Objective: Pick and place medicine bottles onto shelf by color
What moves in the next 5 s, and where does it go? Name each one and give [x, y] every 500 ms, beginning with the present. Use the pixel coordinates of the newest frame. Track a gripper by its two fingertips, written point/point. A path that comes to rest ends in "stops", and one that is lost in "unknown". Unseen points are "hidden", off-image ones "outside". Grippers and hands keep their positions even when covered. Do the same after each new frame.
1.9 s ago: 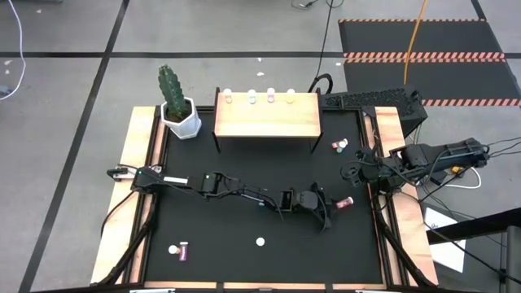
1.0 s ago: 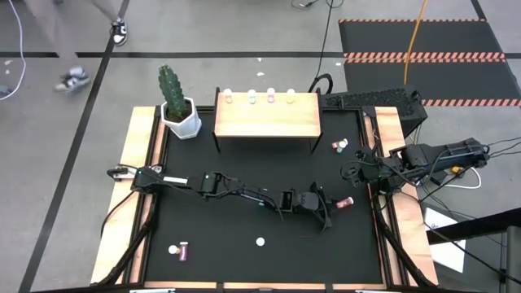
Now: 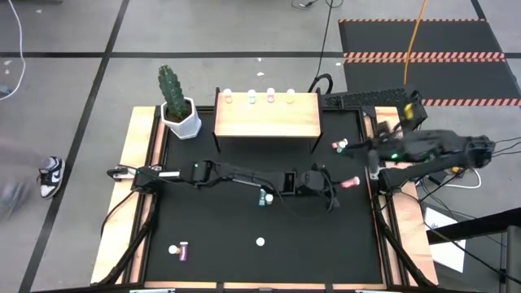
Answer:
red bottle with white cap: [349, 183] [336, 159] [322, 135] [319, 131] [298, 133] [241, 132] [232, 130] [232, 125] [233, 120] [239, 121] [252, 136]
left gripper: [341, 182]/[343, 189] [327, 158]/[329, 164] [314, 133]/[316, 140] [311, 129]/[313, 137] [296, 129]/[296, 137] [238, 128]/[237, 137] [228, 124]/[232, 134] [228, 120]/[231, 130] [227, 116]/[230, 126] [233, 120]/[235, 128] [248, 133]/[247, 144]
right gripper: [342, 146]/[342, 155] [347, 140]/[349, 150] [352, 134]/[357, 146] [345, 134]/[350, 147] [347, 125]/[348, 138] [297, 114]/[296, 129] [245, 104]/[245, 122] [242, 105]/[242, 120] [239, 107]/[239, 119] [241, 109]/[242, 118] [251, 124]/[251, 133]

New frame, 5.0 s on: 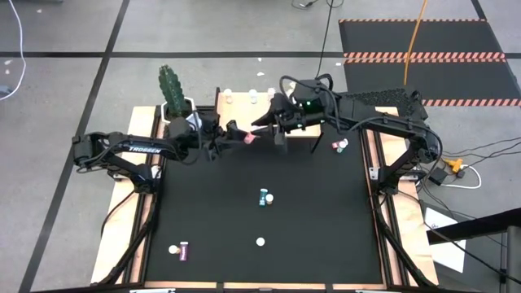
red bottle with white cap: [252, 136] [262, 145] [266, 146] [266, 148] [267, 147] [269, 143] [270, 139] [271, 136] stops
left gripper: [248, 133]/[247, 144] [261, 140]/[259, 150] [266, 140]/[263, 151] [267, 140]/[265, 153] [269, 140]/[268, 151] [272, 137]/[272, 146] [272, 134]/[272, 144] [272, 131]/[273, 141] [273, 126]/[274, 139] [276, 121]/[276, 137] [275, 121]/[275, 133]
right gripper: [251, 124]/[251, 133] [260, 134]/[262, 142] [263, 137]/[265, 145] [263, 139]/[265, 148] [267, 128]/[268, 140] [275, 115]/[273, 128] [274, 123]/[274, 133] [274, 131]/[275, 139] stops

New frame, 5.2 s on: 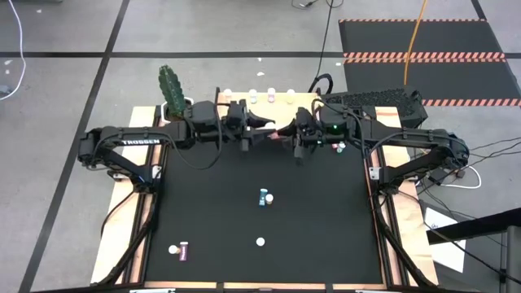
red bottle with white cap: [272, 131] [244, 106] [231, 105] stops
tan bottle with white cap: [269, 199] [269, 199] [269, 199] [269, 199] [269, 199] [269, 199] [269, 199] [269, 199] [269, 199] [269, 200] [276, 207]
left gripper: [275, 121]/[275, 131] [246, 96]/[250, 103] [233, 96]/[237, 102] [229, 97]/[232, 103] [229, 97]/[234, 104] [226, 97]/[235, 106] [219, 98]/[230, 110] [220, 119]/[229, 135] [250, 162]/[254, 183] [263, 186]/[265, 201] [267, 193]/[258, 199]
right gripper: [275, 131]/[278, 140] [291, 111]/[284, 124] [292, 120]/[284, 132] [293, 120]/[286, 130] [293, 119]/[286, 129] [293, 119]/[286, 129] [293, 123]/[287, 134] [296, 132]/[296, 144] [308, 150]/[304, 160] [312, 162]/[308, 171] [313, 166]/[309, 175]

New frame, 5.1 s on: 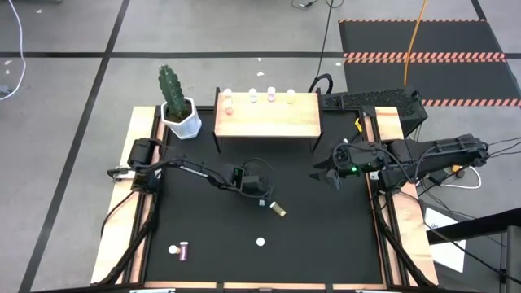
teal bottle with white cap: [262, 198] [262, 198] [263, 200] [264, 202] [265, 204] [265, 204] [263, 205] [263, 196] [263, 178] [266, 136] [266, 113]
left gripper: [268, 194]/[256, 198] [268, 194]/[256, 198] [268, 194]/[256, 198] [268, 195]/[256, 199] [268, 196]/[257, 201] [268, 199]/[259, 204] [266, 199]/[258, 204] [266, 191]/[257, 195] [266, 173]/[258, 177] [265, 129]/[264, 136] [262, 107]/[271, 111]
right gripper: [313, 166]/[309, 176] [313, 166]/[309, 176] [312, 170]/[307, 179] [311, 174]/[306, 182] [310, 178]/[306, 186] [311, 183]/[307, 191] [312, 189]/[308, 197] [313, 194]/[310, 202] [312, 195]/[310, 205] [305, 185]/[306, 194] [303, 165]/[303, 174]

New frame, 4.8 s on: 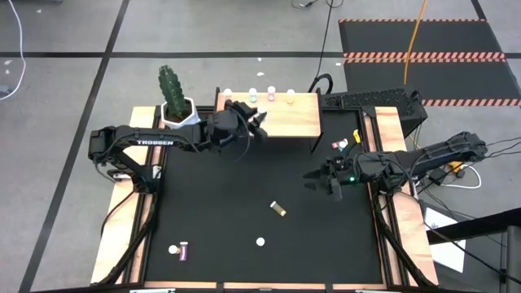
teal bottle with white cap: [262, 115] [272, 112] [278, 124] [279, 126] [279, 127] [278, 131] [278, 132] [278, 135] stops
left gripper: [258, 109]/[267, 112] [267, 104]/[276, 110] [276, 115]/[282, 122] [277, 117]/[282, 125] [277, 120]/[282, 128] [277, 123]/[280, 131] [277, 122]/[278, 132] [273, 124]/[275, 137] [274, 126]/[273, 139] stops
right gripper: [303, 177]/[304, 186] [304, 146]/[302, 158] [291, 123]/[289, 136] [287, 126]/[286, 136] [283, 129]/[282, 137] [282, 131]/[281, 139] [282, 134]/[281, 140] [282, 136]/[281, 143] stops

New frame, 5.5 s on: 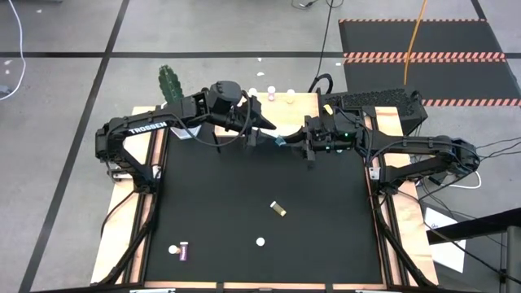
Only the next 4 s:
teal bottle with white cap: [278, 138] [278, 138] [278, 139] [278, 138] [278, 136] [260, 109] [252, 109] stops
left gripper: [277, 128]/[274, 139] [278, 129]/[275, 139] [279, 130]/[275, 140] [279, 130]/[275, 139] [279, 128]/[275, 136] [258, 102]/[261, 108] [249, 102]/[254, 108] [250, 100]/[256, 106] [251, 98]/[258, 104]
right gripper: [282, 138]/[281, 145] [282, 138]/[281, 145] [282, 138]/[281, 145] [282, 138]/[281, 145] [283, 136]/[281, 145] [290, 125]/[284, 134] stops

